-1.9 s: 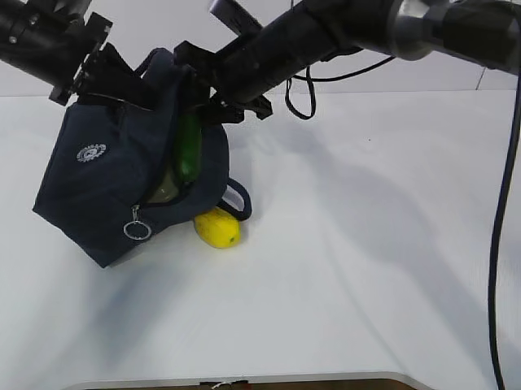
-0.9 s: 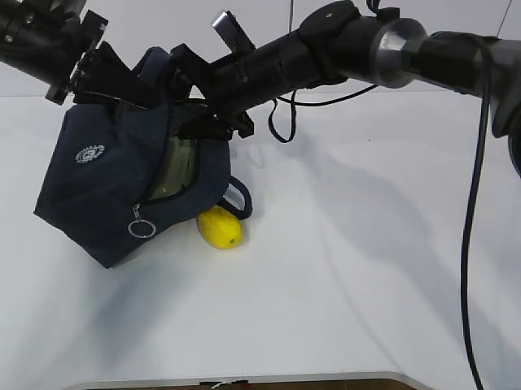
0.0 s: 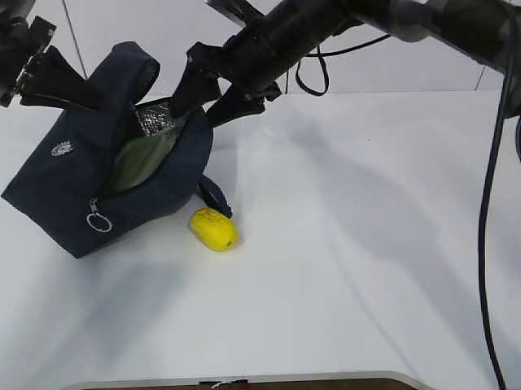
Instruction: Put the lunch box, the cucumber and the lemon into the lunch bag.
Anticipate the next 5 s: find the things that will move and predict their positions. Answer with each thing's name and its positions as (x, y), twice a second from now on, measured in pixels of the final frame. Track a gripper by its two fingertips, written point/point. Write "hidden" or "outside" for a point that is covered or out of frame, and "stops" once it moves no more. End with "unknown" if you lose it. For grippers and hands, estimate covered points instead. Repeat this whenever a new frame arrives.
navy lunch bag: (112, 154) (97, 150) (75, 150) (65, 150) stops
green cucumber: hidden (103, 137) (90, 144) hidden hidden hidden hidden hidden hidden hidden hidden
yellow lemon: (213, 229) (200, 232) (195, 230) (195, 230) (195, 230) (195, 230) (194, 231) (188, 234) (182, 237) (169, 214) (143, 152)
pale green lunch box: (139, 166) (122, 163) hidden hidden hidden hidden hidden hidden hidden hidden hidden
robot's left gripper: (99, 106)/(100, 105) (62, 107)/(63, 106) (22, 113)/(23, 111) outside stops
robot's right gripper: (175, 116)/(207, 123) (174, 148)/(209, 137) (168, 195)/(203, 175) (173, 184)/(218, 176) (174, 179)/(221, 183) (170, 213)/(216, 218) (176, 221)/(221, 227) (182, 226)/(215, 230) (179, 230)/(205, 231) (160, 218)/(187, 217) (134, 153)/(166, 155)

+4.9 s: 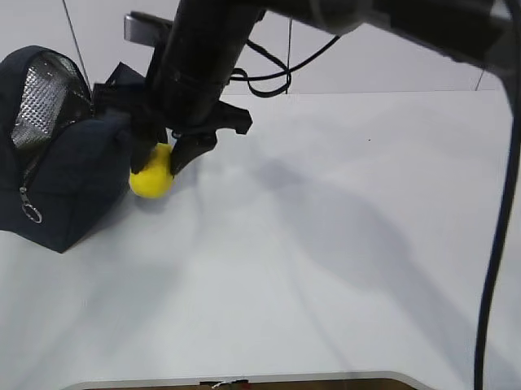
navy lunch bag: (65, 150) (66, 148) (67, 148) (67, 148) (67, 148) (67, 148) (67, 148) (67, 148) (76, 148) (99, 148) (122, 148)
yellow lemon: (153, 171) (112, 106) (89, 83) (80, 113) (67, 146) (65, 149) (65, 149) (65, 149) (74, 149) (97, 151) (120, 153)
robot's left gripper: outside outside outside outside outside outside outside outside outside outside (31, 111)/(32, 110)
robot's right gripper: (140, 167)/(171, 168) (94, 73)/(125, 80) (81, 77)/(110, 86) (71, 87)/(115, 101) (73, 95)/(124, 95) (135, 113)/(184, 109) (126, 88)/(176, 95) (119, 114)/(168, 124) (119, 130)/(153, 138) (125, 143)/(130, 145) (167, 147)/(169, 147)

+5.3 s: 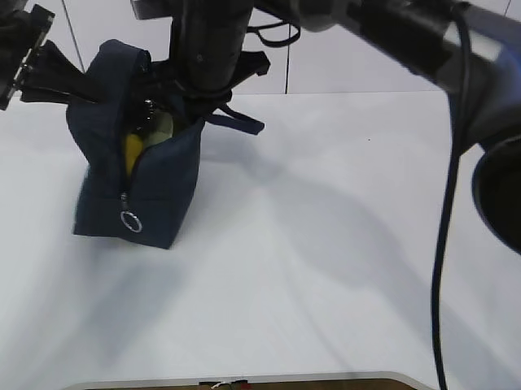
navy lunch bag: (137, 148) (216, 148) (239, 159) (239, 163) (246, 165) (254, 166) stops
yellow lemon: (135, 154) (198, 150) hidden hidden hidden hidden hidden hidden hidden hidden hidden
pale green lunch box: (156, 146) hidden (239, 154) hidden hidden hidden hidden hidden hidden hidden hidden
robot's left gripper: (101, 100)/(102, 99) (162, 105)/(163, 104) (196, 114)/(197, 112) (191, 119)/(197, 114) (190, 125)/(201, 114) (192, 103)/(203, 91) (110, 85)/(126, 80) (34, 15)/(53, 11) outside stops
robot's right gripper: (196, 117)/(197, 117) (242, 72)/(244, 72) (274, 88)/(275, 87) (266, 86)/(279, 78) (266, 54)/(290, 40) outside (324, 30)/(356, 20) (349, 98)/(378, 85) (338, 174)/(362, 154) (282, 178)/(304, 159) (264, 233)/(284, 215)

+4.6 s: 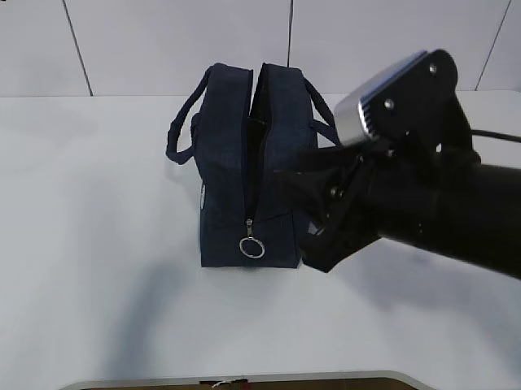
robot's right gripper: (278, 185)/(300, 165) (262, 237)/(282, 219) (261, 262)/(280, 246) (257, 273)/(276, 258) (249, 271)/(268, 255) (236, 277)/(254, 261) (230, 277)/(248, 261) (227, 270)/(245, 254) (227, 269)/(245, 254) (230, 268)/(243, 257) (235, 263)/(248, 253)

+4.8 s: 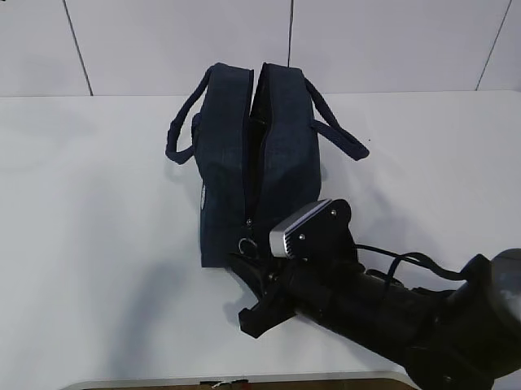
robot's left gripper: outside outside outside outside outside outside outside outside outside (45, 118)/(64, 113) (72, 202)/(86, 206)
robot's right gripper: (233, 266)/(245, 255) (236, 262)/(248, 253) (245, 266)/(246, 265) (253, 258)/(253, 257) (249, 259)/(254, 255) (247, 258)/(252, 254) (247, 258)/(250, 256) (252, 252)/(253, 252) (255, 249)/(255, 248) (268, 236)/(268, 236) (269, 220)/(270, 220)

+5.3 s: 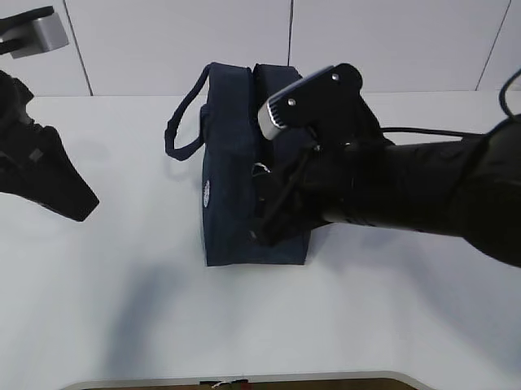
navy lunch bag: (258, 165) (255, 163) (255, 163) (255, 164) (252, 168) (249, 173) (246, 177) (245, 180) (242, 184) (234, 189) (230, 192)
robot's left gripper: (79, 204)/(92, 209) (108, 212)/(122, 220) (178, 191)/(195, 203) (206, 206)/(228, 221) (218, 217)/(219, 217) (213, 238)/(213, 238) (208, 250)/(208, 250) (206, 253)/(206, 253) (203, 255)/(203, 255) (189, 262)/(189, 262) (179, 266)/(179, 266)
robot's right gripper: (259, 187)/(259, 187) (253, 146)/(253, 146) (259, 127)/(259, 126) (259, 133)/(259, 133) (258, 130)/(259, 130) (252, 115)/(252, 114) (234, 99)/(234, 99) (227, 83)/(228, 83) (252, 69)/(252, 69) (234, 59)/(234, 59) (246, 59)/(247, 59)

